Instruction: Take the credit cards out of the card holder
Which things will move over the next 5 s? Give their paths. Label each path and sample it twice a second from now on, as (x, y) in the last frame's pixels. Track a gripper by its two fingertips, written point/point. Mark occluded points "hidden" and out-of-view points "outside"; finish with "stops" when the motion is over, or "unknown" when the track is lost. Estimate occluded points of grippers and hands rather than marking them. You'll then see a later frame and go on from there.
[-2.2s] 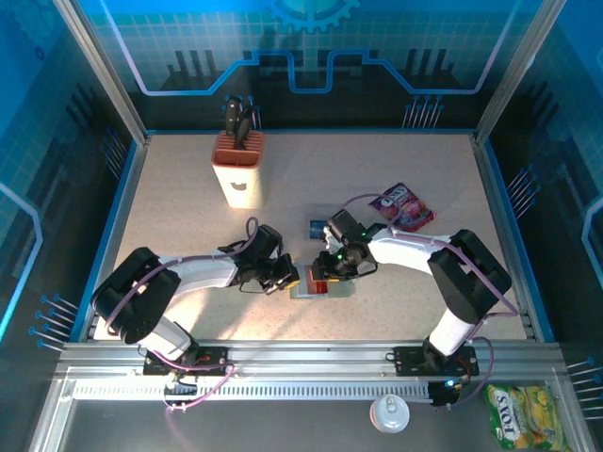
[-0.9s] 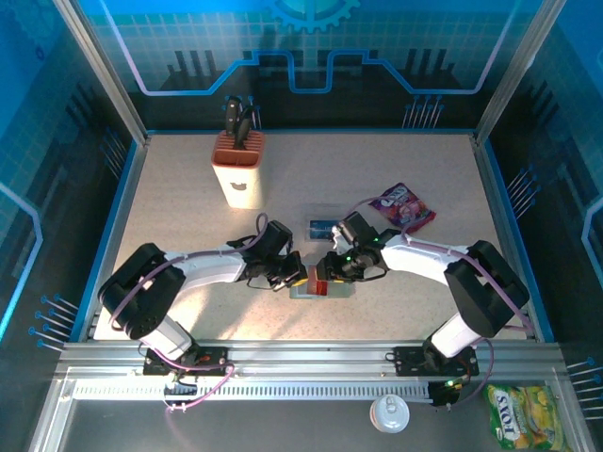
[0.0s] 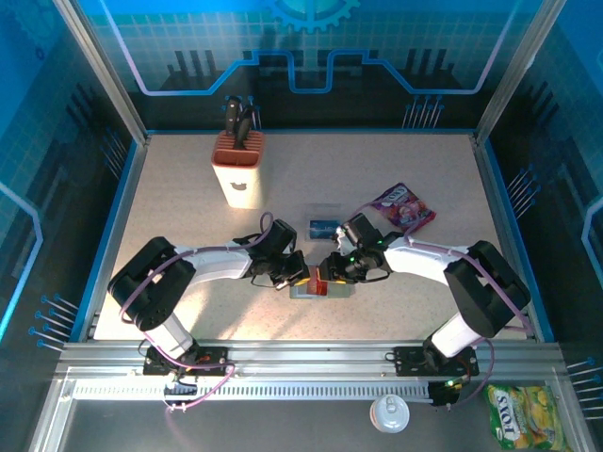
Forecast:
red credit card: (316, 280) (316, 280) (316, 280) (315, 280) (314, 280) (314, 279) (318, 277) (325, 274) (330, 270) (335, 259) (336, 238)
robot's right gripper: (321, 278)/(331, 279) (320, 279)/(330, 281) (320, 279)/(328, 280) (320, 277)/(326, 278) (318, 279)/(324, 281) (322, 279)/(323, 280) (328, 275)/(329, 275) (335, 274)/(335, 274) (337, 270)/(337, 270) (339, 256)/(340, 256) (343, 239)/(344, 238)

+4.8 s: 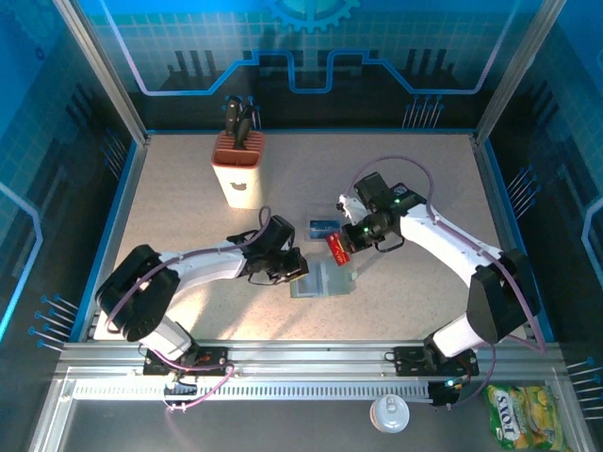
red credit card: (338, 248) (333, 223) (325, 209) (324, 202) (325, 210) (326, 216) (326, 217) (326, 217) hidden hidden (326, 217)
robot's left gripper: (303, 274)/(306, 273) (290, 266)/(296, 264) (282, 262)/(288, 259) (274, 260)/(284, 256) (272, 260)/(283, 255) (271, 260)/(283, 255) (270, 260)/(282, 255) (275, 262)/(286, 257) (282, 275)/(291, 271) (283, 281)/(291, 277) (282, 283)/(290, 279)
robot's right gripper: (343, 246)/(344, 246) (338, 221)/(338, 220) (328, 208)/(328, 207) (327, 197)/(327, 196) (328, 208)/(328, 208) (328, 215)/(328, 214) (326, 218)/(326, 213) (326, 205)/(328, 198) (323, 229)/(329, 224) (309, 265)/(317, 262) (310, 268)/(318, 264)

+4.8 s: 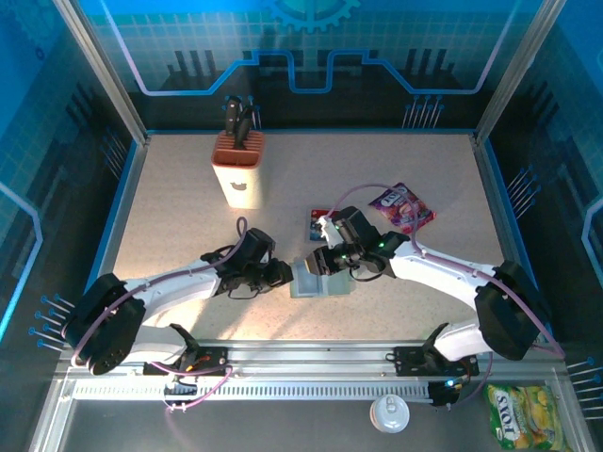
robot's right gripper: (308, 265)/(317, 261) (311, 268)/(318, 265) (307, 267)/(314, 265) (307, 271)/(313, 271) (308, 271)/(316, 272) (306, 274)/(314, 275) (304, 276)/(313, 277) (303, 277)/(312, 279) (307, 278)/(316, 279) (310, 278)/(319, 279) (312, 279)/(321, 280)

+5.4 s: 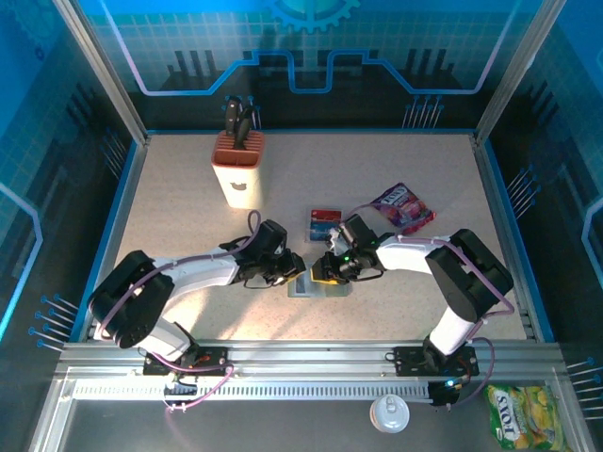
robot's left gripper: (298, 274)/(303, 270) (303, 277)/(307, 274) (305, 277)/(308, 275) (312, 272)/(316, 269) (323, 272)/(332, 266) (326, 273)/(336, 267) (315, 272)/(325, 266) (300, 275)/(307, 271) (296, 281)/(301, 278) (295, 281)/(299, 278) (297, 276)/(297, 275)
robot's right gripper: (313, 278)/(321, 280) (314, 279)/(322, 281) (315, 277)/(323, 279) (323, 269)/(331, 270) (332, 264)/(341, 266) (336, 265)/(345, 267) (331, 268)/(340, 270) (319, 274)/(327, 276) (309, 272)/(317, 273) stops

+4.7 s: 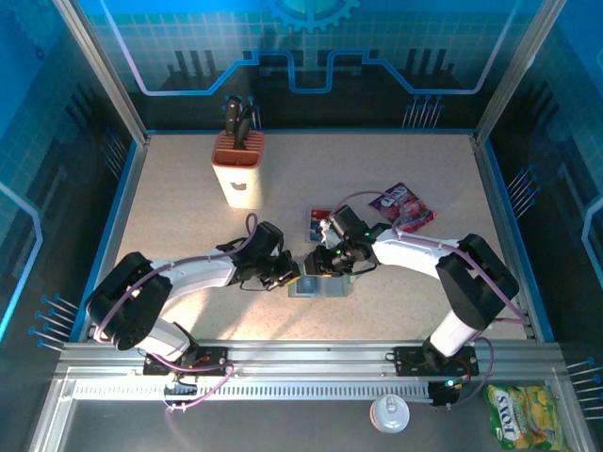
robot's left gripper: (297, 277)/(299, 276) (296, 277)/(297, 277) (295, 279)/(295, 279) (295, 279)/(295, 278) (295, 279)/(295, 278) (295, 279)/(295, 278) (295, 279)/(295, 278) (294, 278)/(294, 278) (292, 279)/(292, 279) (291, 279)/(292, 279) (288, 283)/(288, 283)

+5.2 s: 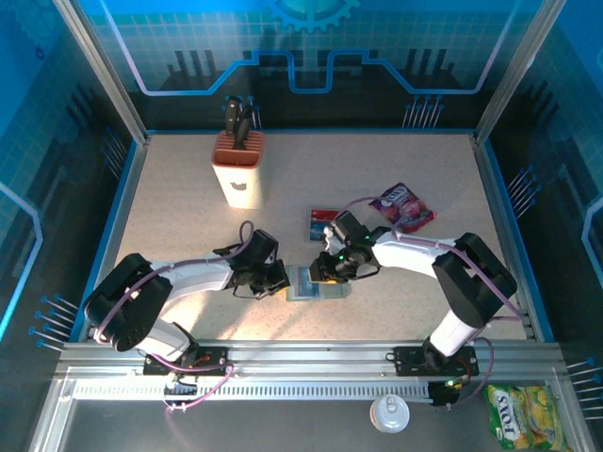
blue credit card: (308, 282) (308, 282) (307, 282) (307, 282) (307, 282) (307, 282) (307, 280) (308, 279) (317, 278) (323, 277) (322, 275)
robot's right gripper: (312, 280)/(321, 281) (315, 274)/(323, 275) (314, 278)/(322, 279) (314, 280)/(322, 281) (313, 282)/(320, 284) (312, 282)/(318, 284) (315, 279)/(317, 279) (317, 278)/(318, 278) (327, 277)/(328, 277) (330, 274)/(331, 274) (327, 272)/(327, 272)

